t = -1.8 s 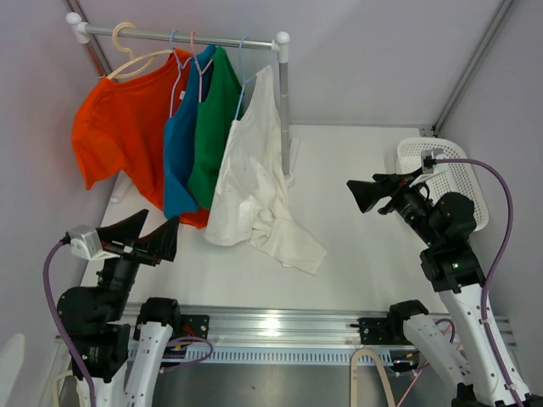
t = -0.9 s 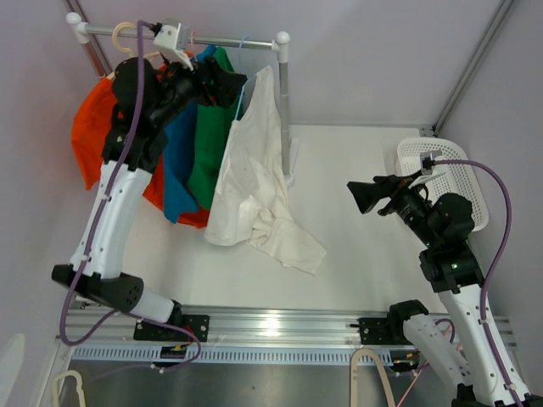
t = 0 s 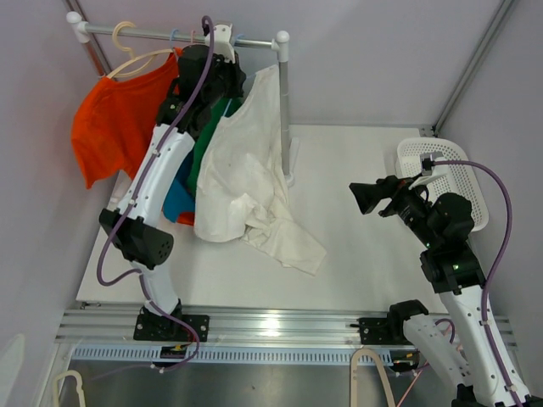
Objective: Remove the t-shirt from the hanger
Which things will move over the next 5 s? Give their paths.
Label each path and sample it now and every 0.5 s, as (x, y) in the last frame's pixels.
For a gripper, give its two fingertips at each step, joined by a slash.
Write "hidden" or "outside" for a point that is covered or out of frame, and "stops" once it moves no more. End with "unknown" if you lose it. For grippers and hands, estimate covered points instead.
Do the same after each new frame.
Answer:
white t-shirt: (252, 188) (249, 193) (251, 206) (254, 227) (258, 237) (269, 228) (274, 224) (278, 236) (326, 235) (425, 204) (468, 204)
light blue wire hanger: (241, 90) hidden hidden (226, 170) (228, 156) (198, 211) (167, 227) (183, 174) (218, 131) (236, 114) (249, 103)
robot's left gripper: (245, 76)/(245, 76) (228, 60)/(228, 60) (209, 94)/(209, 94) (205, 112)/(205, 112) (215, 99)/(215, 99) (223, 183)/(223, 183) (172, 197)/(172, 197) (176, 111)/(176, 111) (230, 88)/(230, 88) (242, 67)/(242, 67) (256, 58)/(256, 58)
robot's right gripper: (351, 184)/(377, 179) (350, 185)/(375, 180) (292, 233)/(305, 210) (233, 256)/(242, 230) (246, 294)/(246, 294) (267, 224)/(267, 224) (262, 217)/(262, 217) (257, 244)/(275, 237) (336, 197)/(337, 197) (497, 133)/(498, 134) (463, 134)/(489, 159)

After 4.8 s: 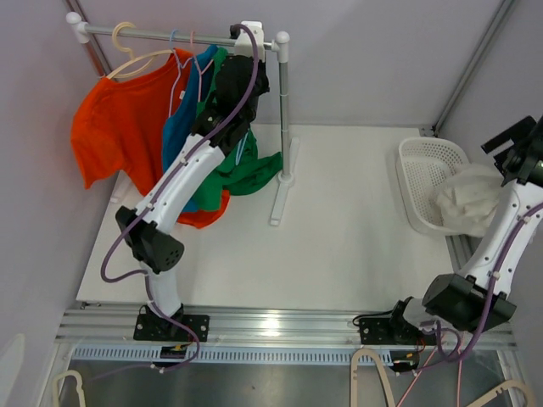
white t-shirt: (472, 200) (463, 209) (457, 215) (460, 215) (460, 215) (454, 208) (445, 197) stops
green t-shirt: (226, 144) (226, 144) (226, 144) (226, 144) (226, 144) (227, 143) (228, 141) (233, 134) (222, 145) (221, 177) (225, 213)
blue t-shirt: (188, 137) (188, 137) (188, 137) (188, 137) (188, 137) (188, 137) (188, 137) (195, 137) (202, 135) stops
pink wire hanger: (202, 92) (202, 92) (202, 92) (202, 92) (202, 92) (203, 92) (204, 92) (198, 81) (173, 91) (179, 112) (193, 133)
robot's left gripper: (254, 63)/(254, 63) (251, 56)/(251, 56) (223, 66)/(258, 64) (161, 64)/(200, 57) (172, 92)/(205, 85) (189, 81)/(213, 76) (206, 75)/(206, 75) (208, 63)/(208, 63) (167, 72)/(167, 72) (172, 107)/(172, 107) (179, 101)/(179, 101)
robot's right gripper: (492, 150)/(516, 179) (442, 117)/(472, 137) (419, 136)/(451, 154) (429, 196)/(450, 221) (449, 226)/(449, 226) (448, 152)/(464, 172) (441, 159)/(462, 182) (399, 144)/(427, 158) (268, 211)/(285, 190) (208, 227)/(218, 197) (201, 254)/(201, 254)

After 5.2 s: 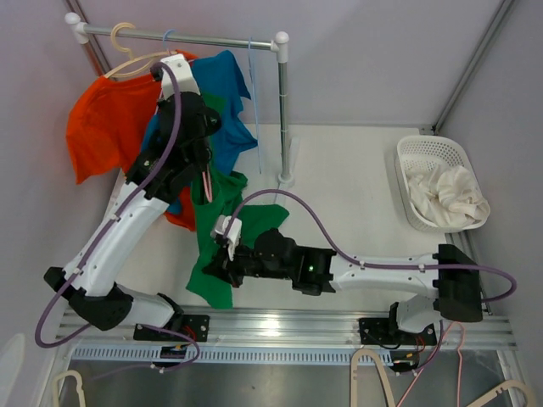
green t-shirt: (227, 225) (262, 211) (297, 197) (428, 170) (464, 155) (445, 177) (440, 188) stops
light blue wire hanger: (255, 102) (255, 103) (256, 105) (257, 102) (259, 102) (263, 95) (260, 96) (260, 93) (273, 99) stops
pink wire hanger: (199, 142) (195, 176) (191, 209) (196, 151) (214, 111) (224, 100) (226, 92) (236, 92) (239, 96) stops
robot's left gripper: (189, 101)/(189, 101) (158, 195)/(158, 195) (171, 204)/(171, 204) (194, 113)/(194, 113) (210, 88)/(210, 88) (226, 77)/(226, 77) (218, 69)/(218, 69) (237, 72)/(237, 72) (232, 82)/(264, 92) (176, 74)/(213, 79) (154, 67)/(190, 68)
robot's right gripper: (203, 270)/(203, 270) (225, 195)/(225, 195) (298, 188)/(298, 188) (470, 20)/(470, 20) outside (452, 106)/(477, 129) (462, 90)/(490, 116) (442, 102)/(471, 124) (423, 102)/(454, 122) (420, 103)/(452, 122) (418, 104)/(450, 122)

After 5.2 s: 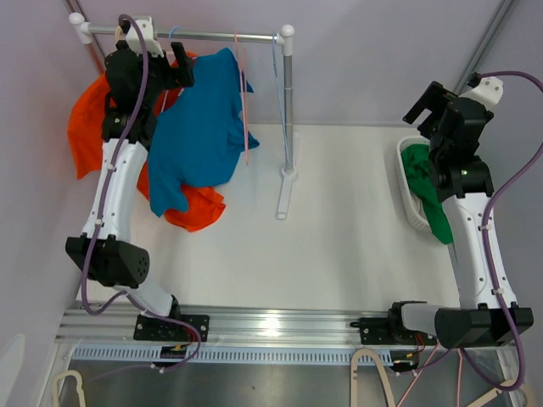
blue t-shirt: (199, 132) (201, 132) (206, 125) (206, 130) (204, 161) (205, 174) (209, 174) (224, 206) (242, 217) (343, 180) (415, 138)
orange t-shirt: (146, 136) (146, 136) (146, 136) (141, 138) (132, 142) (129, 145) (133, 148) (153, 146) (156, 137) (165, 139) (165, 137)
light blue wire hanger: (279, 98) (271, 95) (272, 93) (268, 92) (269, 94) (270, 95) (270, 95) (275, 97) stops
pale blue wire hanger: (182, 86) (182, 86) (180, 79) (171, 92) (168, 137) (172, 155) (182, 153) (183, 181) (156, 256) (187, 243) (199, 229)
cream plastic hanger: (140, 63) (140, 63) (140, 63) hidden (129, 64) (129, 64) (130, 64) (138, 63) stops
robot's left gripper: (157, 59)/(191, 60) (182, 62)/(186, 62) (183, 51)/(183, 51) (162, 67)/(162, 67) (155, 130)/(155, 130) (163, 146)/(163, 146) (167, 124)/(167, 124) (184, 149)/(184, 149) (158, 214)/(158, 214) (200, 208)/(200, 208) (207, 196)/(207, 196)
robot's right gripper: (418, 104)/(450, 121) (415, 103)/(448, 120) (412, 106)/(444, 122) (386, 113)/(420, 124) (264, 226)/(291, 201) (200, 265)/(223, 235) (230, 254)/(230, 254) (248, 258)/(248, 258) (287, 230)/(287, 230) (401, 116)/(401, 116) (514, 17)/(514, 17)

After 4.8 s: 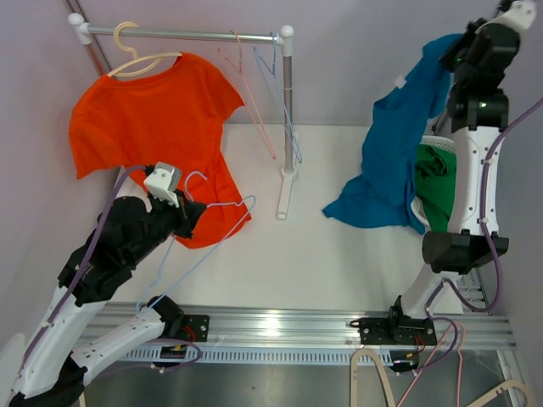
blue t-shirt: (395, 151) (445, 118) (439, 141) (437, 154) stops
pale blue wire hanger: (197, 236) (203, 218) (200, 203) (195, 155) (191, 102) (200, 85) (216, 86) (222, 88) (222, 90) (222, 90) (227, 90)
robot's left gripper: (205, 204)/(205, 204) (211, 183)/(211, 183) (204, 169)/(204, 169) (189, 119)/(189, 119) (193, 72)/(193, 72) (192, 39)/(192, 39) (223, 52)/(223, 52) (194, 62)/(224, 68) (133, 55)/(168, 59) (120, 60)/(152, 57) (122, 50)/(149, 46)
robot's right gripper: (456, 42)/(456, 42) outside (474, 105)/(490, 124) (474, 74)/(502, 100) (476, 82)/(507, 108) (475, 81)/(508, 107) (465, 87)/(496, 111) (455, 86)/(487, 109) (438, 86)/(470, 107) (431, 90)/(464, 110) (428, 90)/(461, 109)

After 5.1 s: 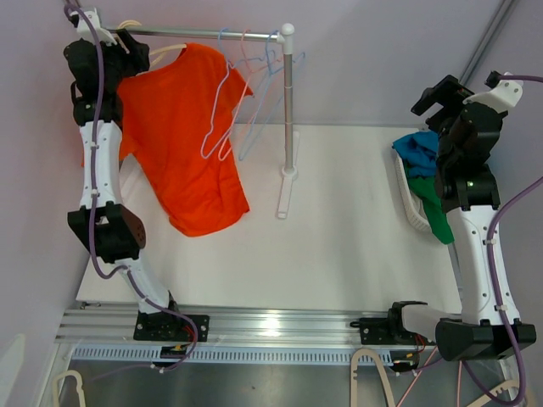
orange t-shirt: (175, 134) (175, 140) (176, 142) (177, 140) (177, 131) (175, 132) (189, 174) (193, 197) (201, 213) (207, 200) (199, 204)
pale blue wire hanger: (227, 90) (224, 90) (222, 90) (229, 91) (228, 92) (234, 93) (227, 93) (234, 93) (233, 95) (234, 95) (238, 94)
cream plastic hanger: (146, 58) (142, 60) (141, 60) (141, 59) (142, 49) (130, 52) (144, 112) (143, 139) (166, 154) (168, 157) (144, 227)
robot's left gripper: (126, 51)/(147, 47) (139, 47)/(139, 47) (139, 54)/(150, 51) (146, 63)/(147, 63) (148, 57)/(150, 56) (136, 57)/(138, 56) (146, 111)/(147, 110) (147, 140)/(148, 139) (164, 134)/(166, 134) (164, 119)/(165, 118) (164, 190)/(165, 189)
robot's right gripper: (428, 90)/(461, 109) (425, 90)/(457, 109) (425, 94)/(458, 112) (428, 94)/(462, 113) (427, 94)/(459, 113) (362, 111)/(397, 112) (220, 230)/(236, 199) (178, 247)/(190, 217) (199, 274)/(199, 274) (218, 272)/(218, 272) (215, 216)/(215, 216)

